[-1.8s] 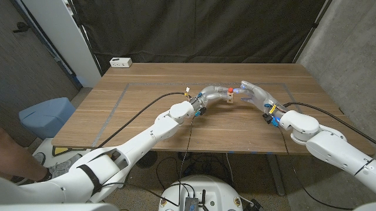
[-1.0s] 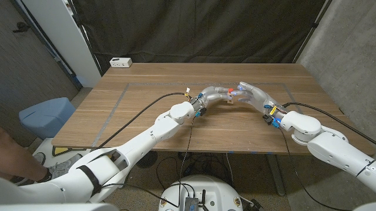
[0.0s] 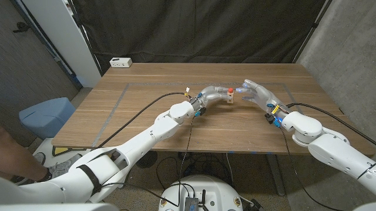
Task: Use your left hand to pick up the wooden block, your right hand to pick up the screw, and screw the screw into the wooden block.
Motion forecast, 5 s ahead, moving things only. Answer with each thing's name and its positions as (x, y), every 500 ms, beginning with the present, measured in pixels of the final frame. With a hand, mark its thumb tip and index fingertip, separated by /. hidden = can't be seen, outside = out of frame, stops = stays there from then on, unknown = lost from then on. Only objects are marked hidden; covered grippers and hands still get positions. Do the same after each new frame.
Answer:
right robot hand: (243, 98)/(236, 90) (243, 96)/(236, 88) (242, 96)/(235, 87) (239, 96)/(233, 87) (238, 96)/(231, 87) (237, 95)/(230, 86) (236, 95)/(229, 86) (237, 96)/(229, 87) (238, 97)/(230, 88) stops

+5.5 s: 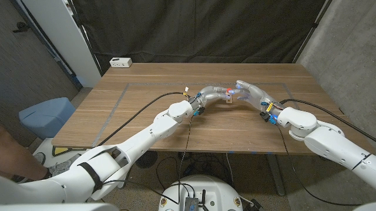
robot's right hand: (233, 87) (235, 86) (239, 85) (240, 83) (238, 82) (234, 83) (231, 83) (231, 84) (232, 85) stops

